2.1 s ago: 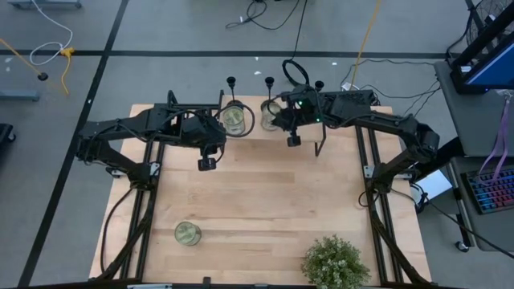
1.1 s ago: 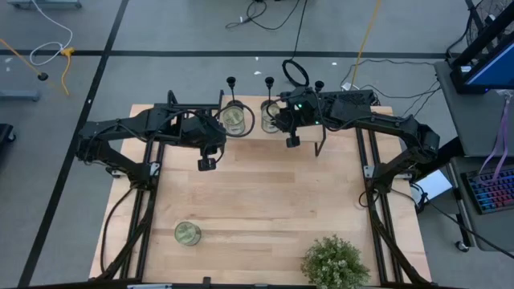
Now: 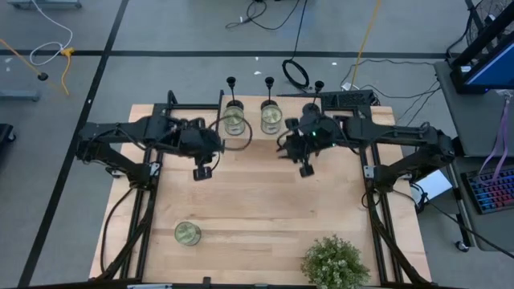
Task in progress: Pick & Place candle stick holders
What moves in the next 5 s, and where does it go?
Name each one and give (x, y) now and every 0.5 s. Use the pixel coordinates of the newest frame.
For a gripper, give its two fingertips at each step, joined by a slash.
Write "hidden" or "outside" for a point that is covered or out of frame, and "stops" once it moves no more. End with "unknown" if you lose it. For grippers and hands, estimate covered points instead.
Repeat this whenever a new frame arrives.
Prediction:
green glass jar candle: (188, 234) hidden (188, 234) (188, 234) (189, 234) (186, 233) (183, 231) (229, 215) (251, 185) (243, 186) (238, 186)
robot's left gripper: (215, 149)/(216, 154) (204, 215)/(203, 221) (191, 230)/(190, 235) (186, 217)/(186, 222) (182, 218)/(183, 223) (175, 219)/(176, 223) (180, 220)/(180, 220) (219, 204)/(219, 205) (242, 173)/(242, 173) (233, 176)/(233, 176) (229, 175)/(230, 176)
robot's right gripper: (278, 156)/(277, 151) (277, 188)/(275, 181) (274, 202)/(272, 195) (272, 201)/(270, 194) (273, 201)/(270, 194) (273, 202)/(270, 194) (273, 202)/(271, 194) (275, 214)/(271, 207) (273, 199)/(271, 192) stops

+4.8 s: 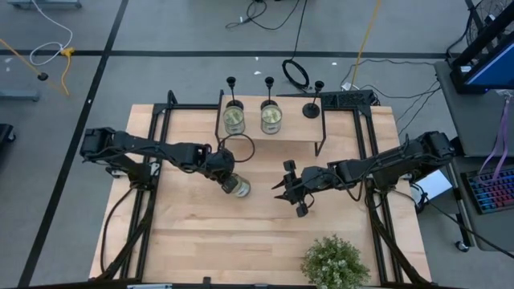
green glass jar candle: (238, 186) (237, 186) (237, 186) (236, 185) (248, 184) (252, 183) (259, 184) (264, 180) (281, 152) (299, 128) (308, 123)
robot's left gripper: (229, 176)/(230, 176) (230, 174)/(231, 175) (236, 174)/(238, 176) (215, 176)/(216, 179) (235, 183)/(236, 186) (236, 174)/(237, 177) (249, 177)/(249, 180) (245, 181)/(246, 183) (244, 184)/(244, 187) (244, 176)/(245, 179) (244, 176)/(245, 179)
robot's right gripper: (274, 196)/(272, 189) (274, 196)/(272, 189) (274, 196)/(272, 189) (260, 198)/(258, 191) (259, 191)/(258, 184) (262, 193)/(260, 186) (262, 192)/(260, 186) (266, 189)/(266, 188) (278, 181)/(278, 181) (298, 126)/(298, 126) (302, 126)/(302, 126)

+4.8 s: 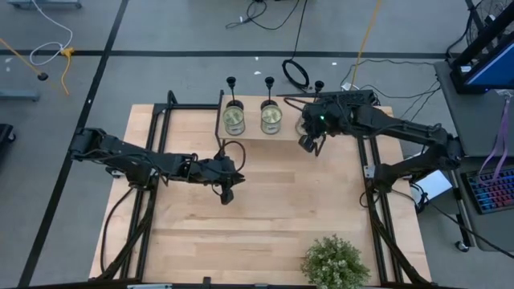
robot's left gripper: (244, 176)/(245, 179) (244, 177)/(245, 179) (234, 166)/(234, 169) (191, 144)/(192, 146) (193, 153)/(193, 153) (198, 157)/(198, 157) (201, 171)/(201, 172) stops
robot's right gripper: (303, 124)/(303, 124) (303, 125)/(304, 124) (307, 122)/(309, 117) (325, 131)/(326, 130) (329, 144)/(330, 144) (325, 160)/(325, 160) stops

